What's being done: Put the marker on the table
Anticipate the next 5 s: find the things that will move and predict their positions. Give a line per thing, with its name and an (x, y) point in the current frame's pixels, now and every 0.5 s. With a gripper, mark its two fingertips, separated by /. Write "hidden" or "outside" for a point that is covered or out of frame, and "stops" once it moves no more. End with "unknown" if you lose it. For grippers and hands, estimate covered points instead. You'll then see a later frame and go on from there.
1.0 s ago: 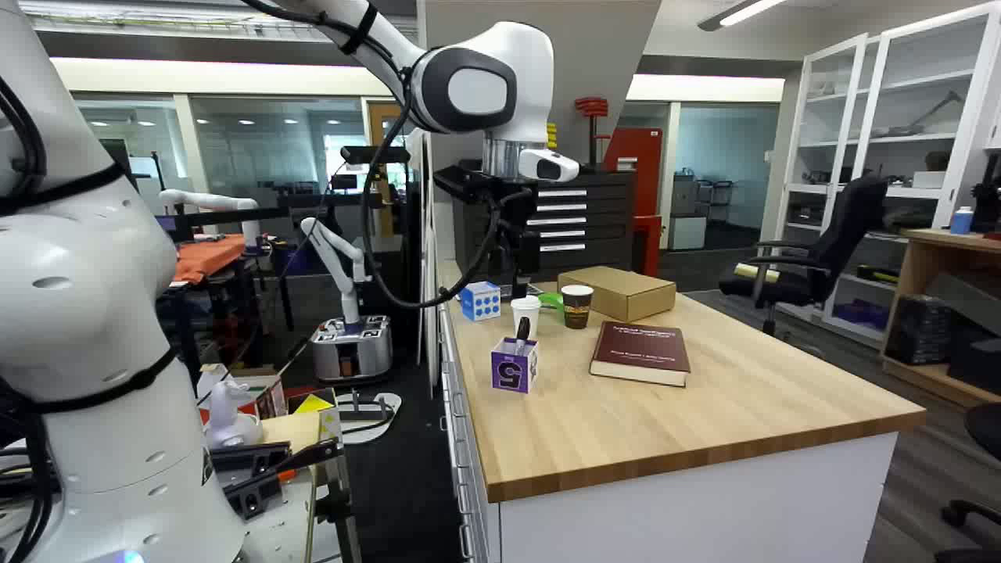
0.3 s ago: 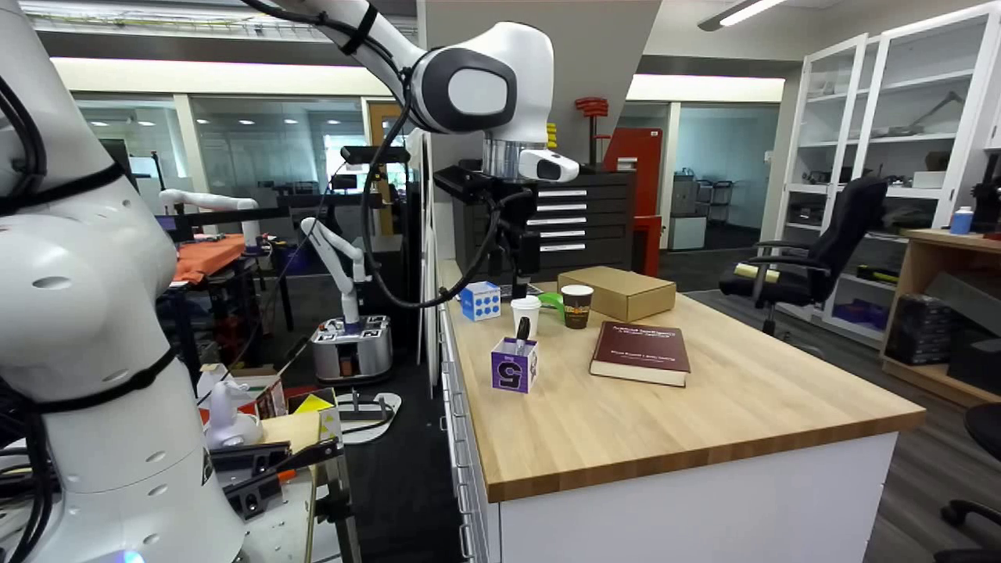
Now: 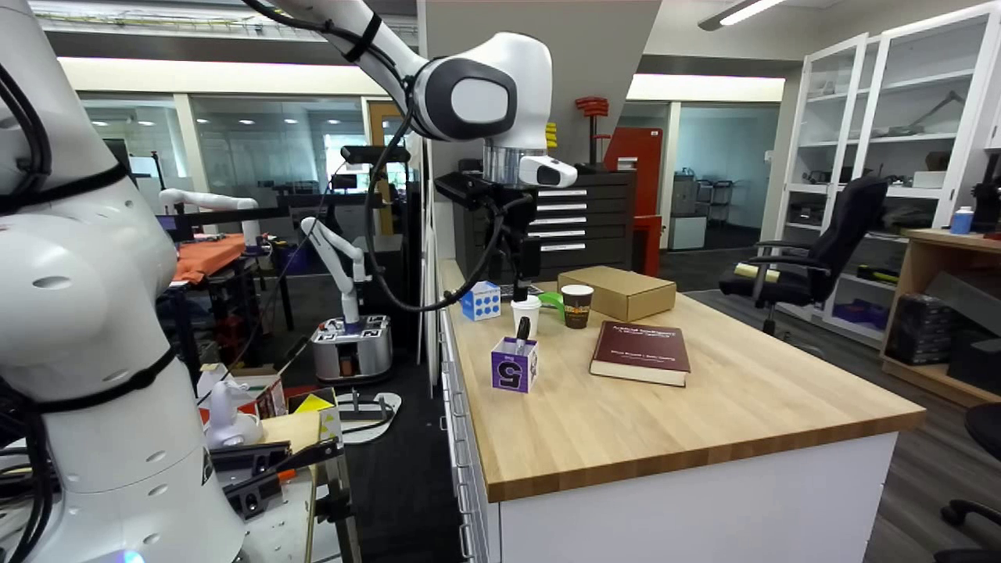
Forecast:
gray marker with black cap: (518, 349) (518, 349) (518, 349) (518, 349) (518, 349) (518, 349) (518, 349) (516, 342) (513, 327) (515, 304) (533, 303)
black robot gripper: (515, 297)/(521, 306) (497, 299)/(523, 308) (491, 300)/(525, 307) (490, 299)/(527, 304) (494, 307)/(532, 312) (500, 320)/(539, 326) (510, 328)/(539, 333) (515, 323)/(534, 327) (514, 305)/(525, 308) (516, 280)/(525, 281) (534, 278)/(543, 279)

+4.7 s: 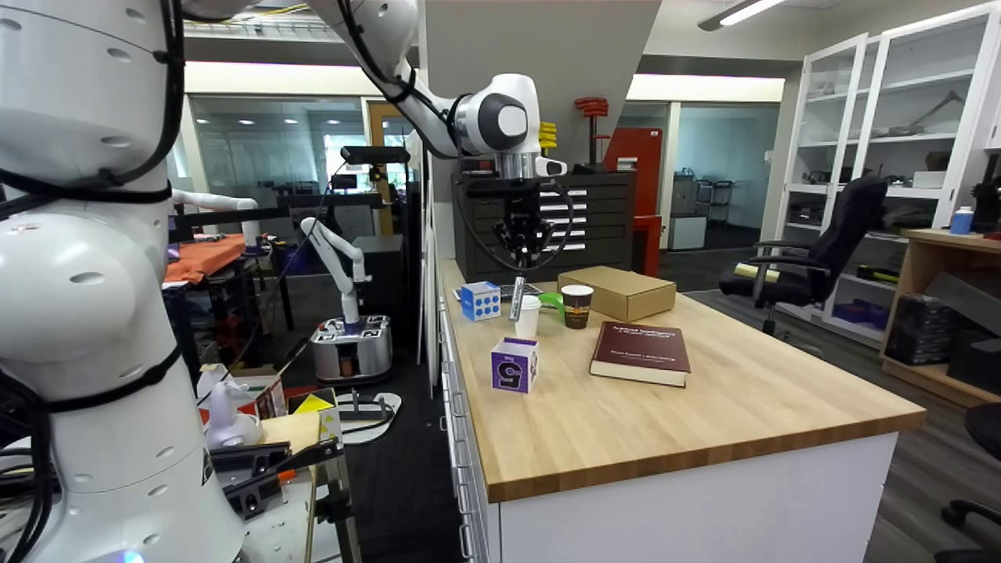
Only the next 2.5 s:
gray marker with black cap: (518, 289) (546, 314) (555, 355) (559, 382) (552, 394) (542, 391)
black robot gripper: (519, 264)/(529, 266) (547, 289)/(556, 291) (561, 330)/(570, 333) (571, 358)/(581, 361) (567, 363)/(590, 375) (562, 348)/(599, 362)

